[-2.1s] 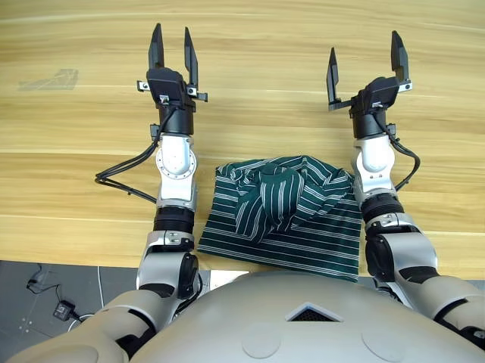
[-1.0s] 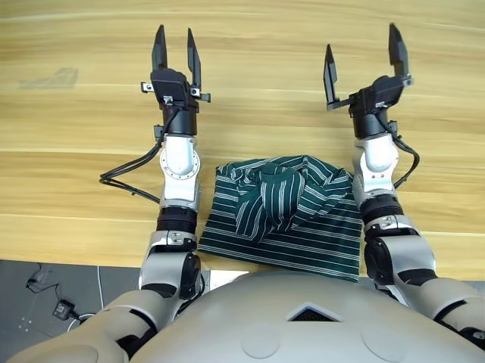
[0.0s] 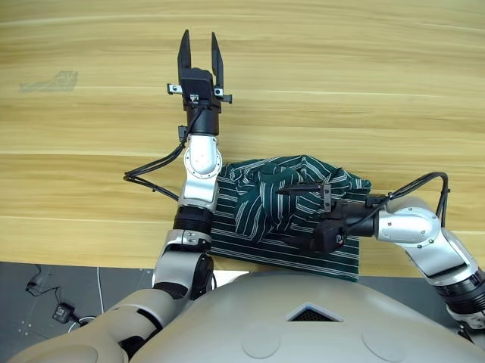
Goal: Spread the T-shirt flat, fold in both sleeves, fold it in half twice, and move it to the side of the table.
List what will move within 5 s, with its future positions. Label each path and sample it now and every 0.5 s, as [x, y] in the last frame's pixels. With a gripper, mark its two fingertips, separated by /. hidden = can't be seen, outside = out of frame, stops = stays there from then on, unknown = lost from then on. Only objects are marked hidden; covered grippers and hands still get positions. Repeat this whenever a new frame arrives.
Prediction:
green striped T-shirt: [285, 215] [285, 215] [285, 215] [289, 206] [294, 194] [299, 182] [301, 179] [301, 177] [302, 176] [296, 188] [289, 203]
left gripper: [187, 30]/[213, 32] [188, 30]/[214, 32] [190, 30]/[216, 32] [197, 66]/[219, 71] [207, 113]/[223, 118] [216, 159]/[227, 166] [228, 175]/[246, 184] [238, 181]/[254, 190] [248, 197]/[256, 200] [244, 185]/[251, 187] [238, 166]/[243, 167]
right gripper: [280, 240]/[276, 192] [289, 238]/[284, 200] [293, 225]/[291, 205] [307, 183]/[307, 167] [323, 133]/[326, 119] [339, 84]/[345, 72] [342, 72]/[350, 59] [341, 67]/[350, 55] [340, 65]/[349, 52] [339, 110]/[344, 100] [337, 167]/[339, 160]

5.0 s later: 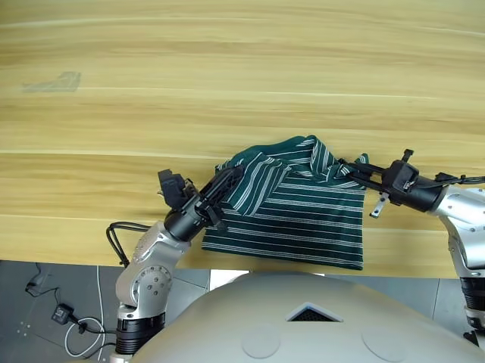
green striped T-shirt: [289, 203] [288, 206] [286, 208] [286, 208] [286, 208] [285, 165] [284, 95] [290, 38] [284, 80] [278, 129] [278, 134]
left gripper: [238, 166]/[243, 167] [237, 168]/[244, 170] [251, 178]/[257, 181] [251, 178]/[257, 181] [251, 178]/[257, 181] outside outside [261, 39]/[264, 47] [258, 100]/[258, 111] [253, 201]/[248, 218] [232, 160]/[231, 190]
right gripper: [337, 167]/[339, 160] [333, 173]/[337, 158] [311, 135]/[321, 124] [309, 149]/[316, 141] [307, 162]/[311, 157] [336, 105]/[340, 103] [386, 0]/[390, 0] [323, 53]/[324, 48] [318, 98]/[320, 93] [311, 174]/[313, 168] [326, 178]/[328, 170]

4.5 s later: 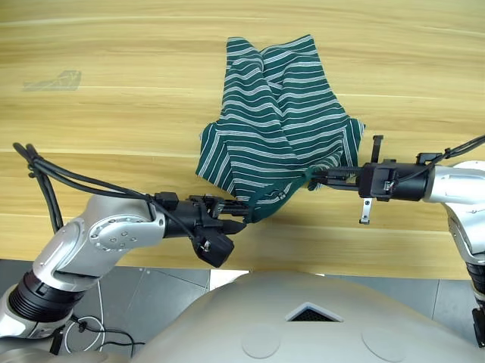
green striped T-shirt: [277, 132] [278, 134] [279, 136] [279, 136] [279, 137] [273, 137] [270, 143] [279, 144] [281, 142] [282, 141] [285, 139]
left gripper: [252, 208]/[247, 225] [230, 157]/[230, 187] [208, 106]/[214, 149] [213, 111]/[217, 154] [219, 125]/[222, 165] [191, 124]/[198, 163] [169, 129]/[180, 172] [123, 102]/[150, 156] [156, 34]/[191, 100] [217, 40]/[236, 94] [213, 43]/[232, 91]
right gripper: [311, 178]/[312, 173] [327, 178]/[329, 170] [343, 178]/[346, 166] [348, 177]/[350, 169] [352, 175]/[353, 173] [364, 174]/[364, 172] [373, 184]/[374, 182] [394, 164]/[395, 162] [377, 111]/[377, 108] [330, 92]/[331, 89] [326, 92]/[326, 89]

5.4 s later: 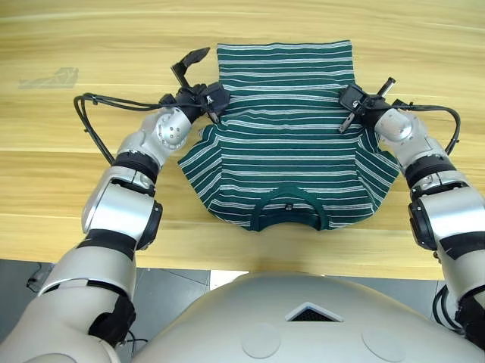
left gripper: [210, 48]/[231, 95] [97, 8]/[172, 16] [131, 139]/[171, 129] [158, 171]/[190, 165] [171, 164]/[193, 162] [177, 164]/[188, 163] [169, 163]/[175, 163] [153, 164]/[168, 160] [178, 163]/[192, 160] [182, 162]/[188, 160] [192, 159]/[196, 158]
right gripper: [339, 96]/[340, 93] [426, 16]/[432, 16] [477, 40]/[478, 38] [483, 47]/[483, 45] [481, 25]/[483, 24] [470, 22]/[474, 22] [459, 24]/[463, 24] [453, 23]/[457, 23] [446, 23]/[450, 23] [441, 23]/[444, 23] [436, 25]/[440, 25]

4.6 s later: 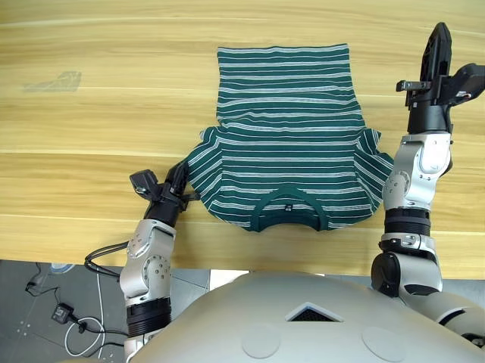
left gripper: [183, 162]/[187, 160] [194, 159]/[199, 158] [208, 158]/[213, 157] [226, 160]/[231, 159] [245, 163]/[249, 162] [165, 126]/[175, 123] [84, 89]/[101, 85] [63, 79]/[83, 74] [81, 86]/[100, 82] [102, 95]/[121, 92] [115, 97]/[135, 95]
right gripper: [440, 23]/[443, 23] [435, 26]/[439, 26] [432, 26]/[435, 26] [429, 24]/[433, 24] [427, 22]/[430, 22] [438, 71]/[445, 73] [449, 120]/[460, 124] [432, 148]/[447, 148] [397, 164]/[416, 155] [385, 167]/[400, 160] [392, 166]/[396, 163]

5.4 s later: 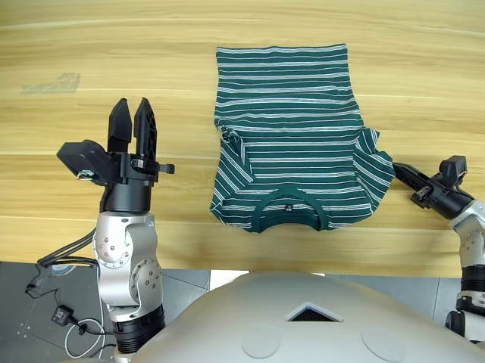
left gripper: [124, 98]/[144, 97] [130, 101]/[150, 99] [130, 103]/[149, 102] [131, 104]/[149, 103] [134, 106]/[152, 105] [140, 109]/[157, 108] [147, 112]/[165, 114] [152, 115]/[171, 122] [157, 118]/[176, 130] [199, 174]/[205, 188] [211, 182]/[213, 196]
right gripper: [392, 164]/[394, 163] [396, 147]/[399, 145] [393, 157]/[401, 152] [389, 165]/[399, 160] [388, 167]/[393, 164] [376, 166]/[380, 163] [362, 161]/[372, 153] [374, 148]/[397, 131] [386, 135]/[422, 109] [371, 179]/[393, 138] [366, 187]/[372, 152]

